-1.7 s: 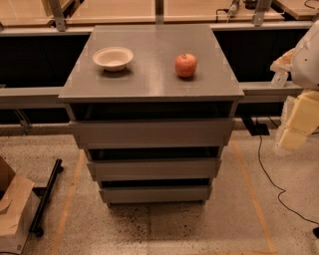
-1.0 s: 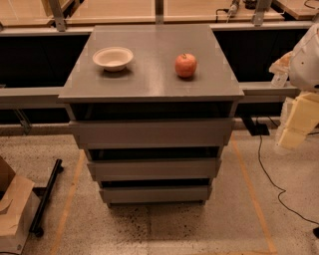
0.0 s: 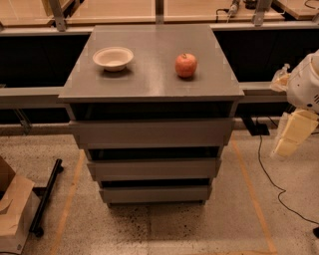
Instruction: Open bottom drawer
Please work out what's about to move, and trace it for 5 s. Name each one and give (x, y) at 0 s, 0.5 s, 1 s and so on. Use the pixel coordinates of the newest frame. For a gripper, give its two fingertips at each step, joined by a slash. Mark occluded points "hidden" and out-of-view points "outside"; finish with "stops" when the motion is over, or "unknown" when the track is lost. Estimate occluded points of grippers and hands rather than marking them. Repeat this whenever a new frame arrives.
robot gripper with yellow fingers: (271, 87)/(277, 157) (251, 101)/(254, 167) (237, 116)/(239, 179) (227, 132)/(228, 191) (220, 144)/(221, 200) (214, 154)/(215, 207) (209, 164)/(209, 215) (204, 176)/(204, 223) (199, 178)/(198, 221) (200, 178)/(198, 221) (199, 180)/(196, 221)

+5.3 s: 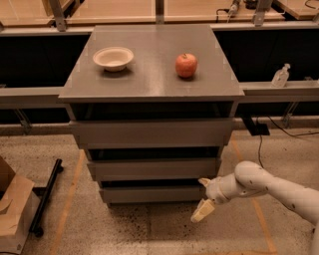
robot gripper with yellow fingers: (199, 180)/(193, 220) (196, 181)/(190, 218) (192, 181)/(185, 216) (195, 183)/(186, 216) (198, 183)/(188, 216) (198, 182)/(188, 214) (197, 181)/(187, 213) (196, 181)/(186, 213) (195, 181)/(184, 213) (200, 187)/(187, 218) (203, 191)/(190, 222)

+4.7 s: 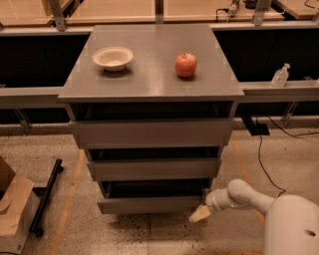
gray drawer: (156, 198) (156, 199) (156, 199) (156, 200) (155, 203) stops
robot gripper with yellow fingers: (205, 190)/(191, 220) (202, 192)/(189, 223) (197, 192)/(185, 223) (195, 196)/(186, 219) (193, 202)/(187, 219) (192, 208)/(189, 221) (191, 208)/(189, 220) (190, 208)/(188, 220) (192, 211)/(188, 225) (194, 214)/(190, 231) (197, 217)/(191, 234)

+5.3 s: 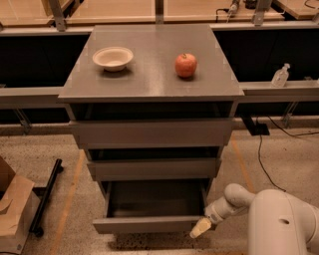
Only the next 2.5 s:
robot gripper with yellow fingers: (198, 219)/(192, 236) (198, 218)/(191, 235) (198, 218)/(191, 235) (198, 218)/(192, 238) (202, 227)/(198, 247) (205, 237)/(202, 253)

